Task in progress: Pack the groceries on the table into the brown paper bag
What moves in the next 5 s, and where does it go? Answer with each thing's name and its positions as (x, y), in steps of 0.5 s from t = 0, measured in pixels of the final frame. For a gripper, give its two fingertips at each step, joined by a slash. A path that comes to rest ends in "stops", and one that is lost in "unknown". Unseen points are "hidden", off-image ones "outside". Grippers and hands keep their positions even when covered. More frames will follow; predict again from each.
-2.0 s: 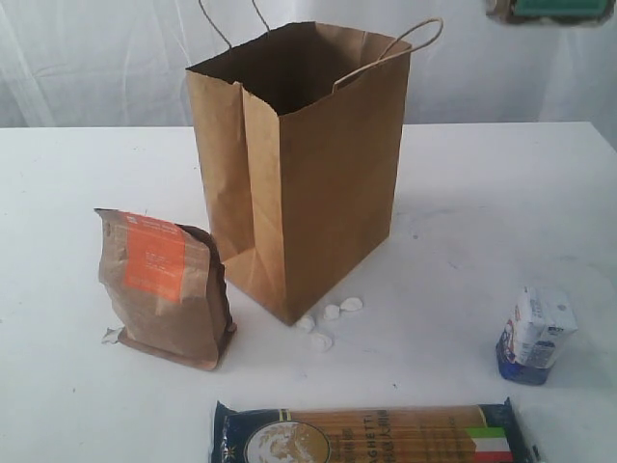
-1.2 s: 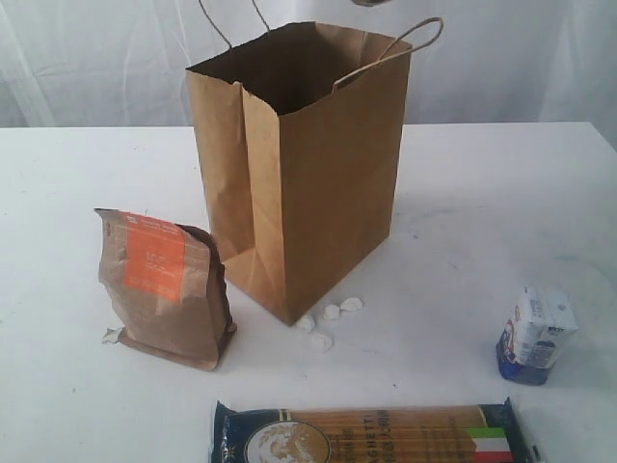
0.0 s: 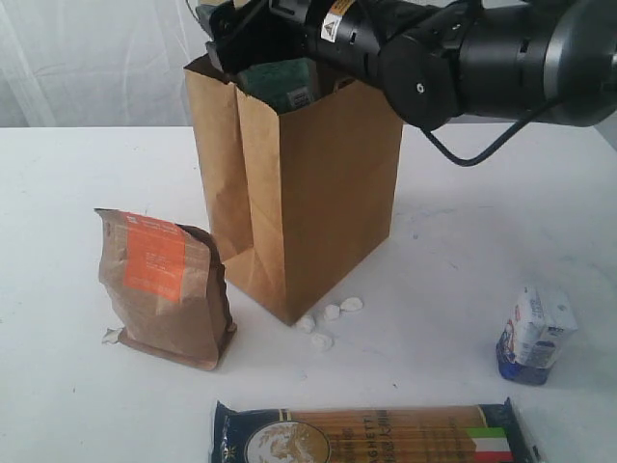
clear jar with gold lid: (272, 68) (267, 79) (266, 88) (257, 93) (254, 94) (254, 89) stops
blue and white carton: (535, 336) (535, 336) (535, 336) (535, 336) (535, 336) (535, 336) (535, 336) (534, 336) (531, 337) (528, 337) (534, 208)
robot's right gripper: (209, 17)/outside (206, 54)/(286, 20) (216, 69)/(297, 34) (204, 64)/(287, 30) (219, 21)/outside outside (602, 177)/outside (522, 287)/outside (510, 304)/(609, 309) (495, 324)/(557, 327) (507, 230)/(555, 225)

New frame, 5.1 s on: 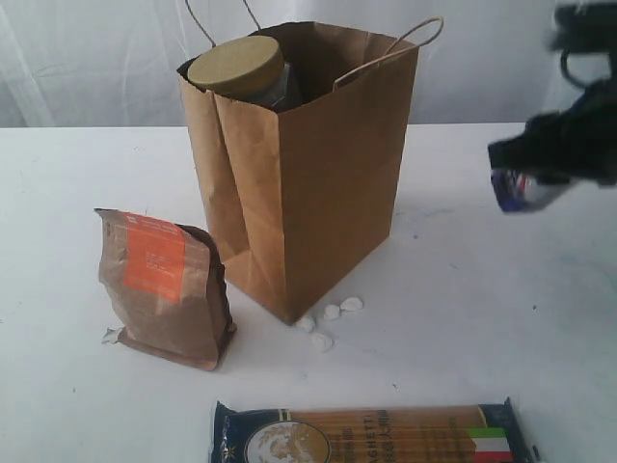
blue and white carton: (535, 176) hidden hidden (343, 22) (331, 68) (331, 83) hidden hidden hidden hidden hidden
robot's right gripper: (514, 161)/(564, 154) outside outside (330, 4)/outside (316, 52)/(354, 44) (302, 66)/(351, 53) (297, 42)/(362, 27) outside outside (590, 63)/outside (453, 307)/(466, 259)

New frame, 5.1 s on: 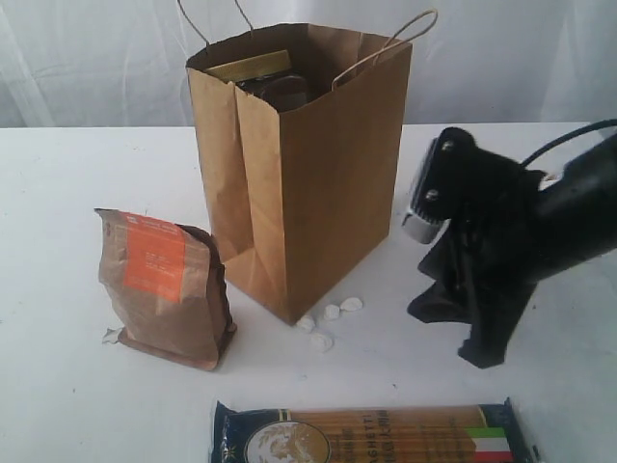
small white candy: (352, 304) (352, 304) (352, 304) (351, 304) (350, 305) (355, 306) (369, 310) (383, 314) hidden hidden hidden
robot's right gripper: (415, 314)/(424, 272) (376, 327)/(379, 291) (362, 323)/(365, 289) (364, 331)/(366, 297) (360, 329)/(363, 296) (346, 326)/(348, 301) (361, 330)/(362, 326) (387, 325)/(389, 321) (404, 258)/(406, 254) (419, 135)/(422, 131) outside

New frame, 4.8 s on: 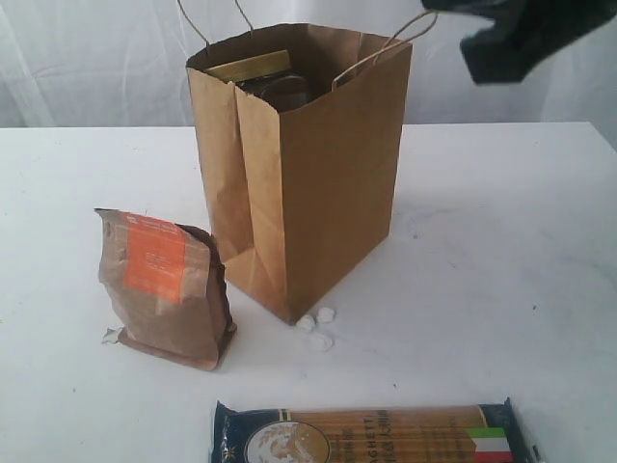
robot's right gripper: outside outside outside (320, 19)/outside outside outside (407, 258)/(452, 214) (368, 319)/(401, 295) (325, 316)/(355, 290) (322, 316)/(346, 294) (326, 329)/(349, 306)

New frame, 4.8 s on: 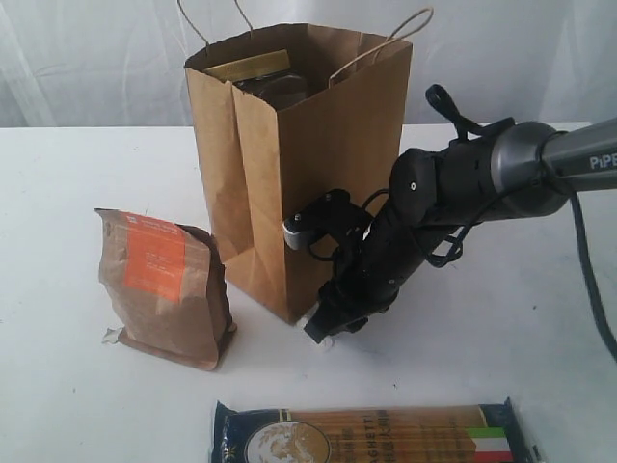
robot's right gripper: (325, 329)/(348, 307) (319, 332)/(339, 311) (328, 321)/(332, 317) (357, 319)/(361, 315) (382, 131)/(387, 127) outside outside (313, 9)/outside outside outside (523, 66)/(584, 22)

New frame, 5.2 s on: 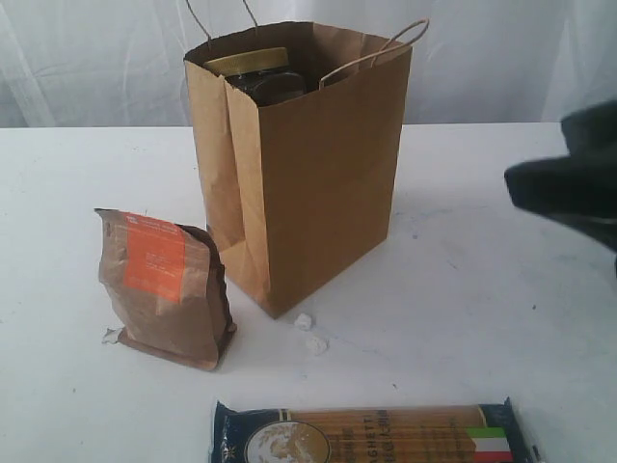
small white candy: (316, 345) (316, 345) hidden hidden hidden hidden hidden hidden hidden (326, 160) hidden
robot's right gripper: (508, 187)/(561, 139) (483, 314)/(523, 265) (383, 334)/(416, 291) (338, 363)/(368, 326) (309, 355)/(338, 323) (311, 358)/(334, 330) (304, 364)/(324, 338) (316, 366)/(323, 357) (324, 338)/(329, 331) (321, 212)/(328, 205) outside

